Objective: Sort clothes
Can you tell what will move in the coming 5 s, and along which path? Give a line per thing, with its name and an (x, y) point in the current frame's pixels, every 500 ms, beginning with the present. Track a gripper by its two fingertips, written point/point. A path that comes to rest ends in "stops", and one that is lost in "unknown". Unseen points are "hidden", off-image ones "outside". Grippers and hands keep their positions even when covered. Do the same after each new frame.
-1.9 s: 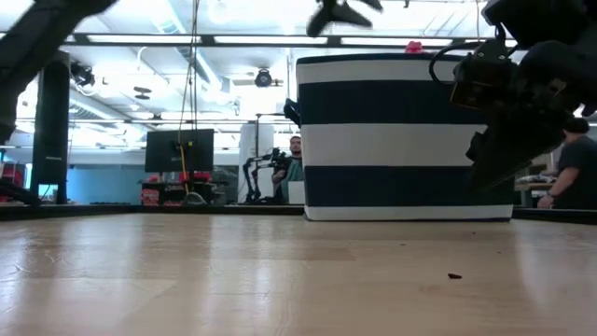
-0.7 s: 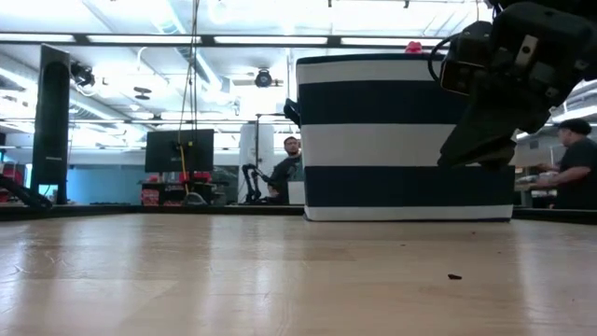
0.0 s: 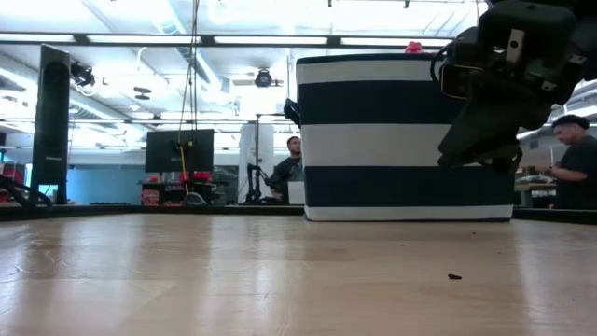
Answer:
left gripper: outside outside outside outside outside (369, 45)/(386, 34) (388, 74)/(399, 66) (378, 97)/(386, 92) (382, 90)/(389, 87) (396, 71)/(401, 67) (398, 54)/(401, 49)

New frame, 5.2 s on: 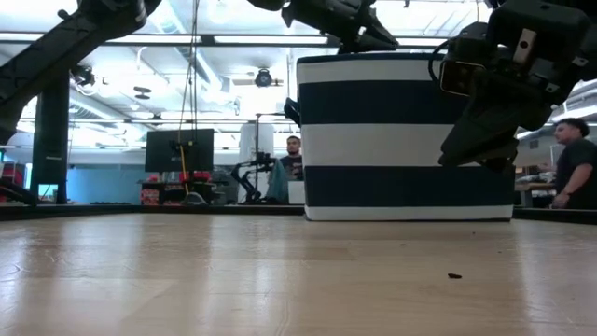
left gripper: (396, 49)/(398, 44) outside outside outside outside (196, 41)/(195, 35) (173, 82)/(173, 77) (173, 97)/(174, 91) (182, 98)/(182, 93) (187, 91)/(187, 87) (174, 93)/(174, 88)
right gripper: (441, 148)/(439, 162) (438, 101)/(435, 117) (435, 54)/(431, 71) (434, 15)/(428, 34) (438, 10)/(432, 28) (444, 4)/(437, 21) (449, 0)/(443, 7) (461, 8)/(455, 18) (472, 45)/(467, 60) (480, 99)/(476, 111) (495, 117)/(490, 132)

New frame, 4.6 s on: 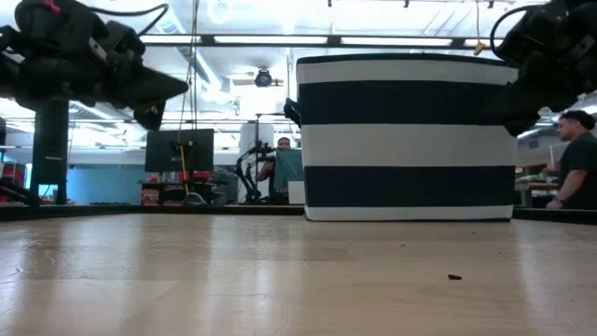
left gripper: (188, 90)/(188, 86) (170, 93)/(171, 89) (153, 97)/(154, 92) (152, 100)/(151, 92) (156, 103)/(152, 91) (157, 103)/(152, 91) (157, 101)/(154, 92) stops
right gripper: (481, 110)/(478, 121) (498, 119)/(494, 134) (515, 127)/(510, 147) (518, 128)/(511, 147) (517, 127)/(508, 144) (506, 115)/(500, 126) stops

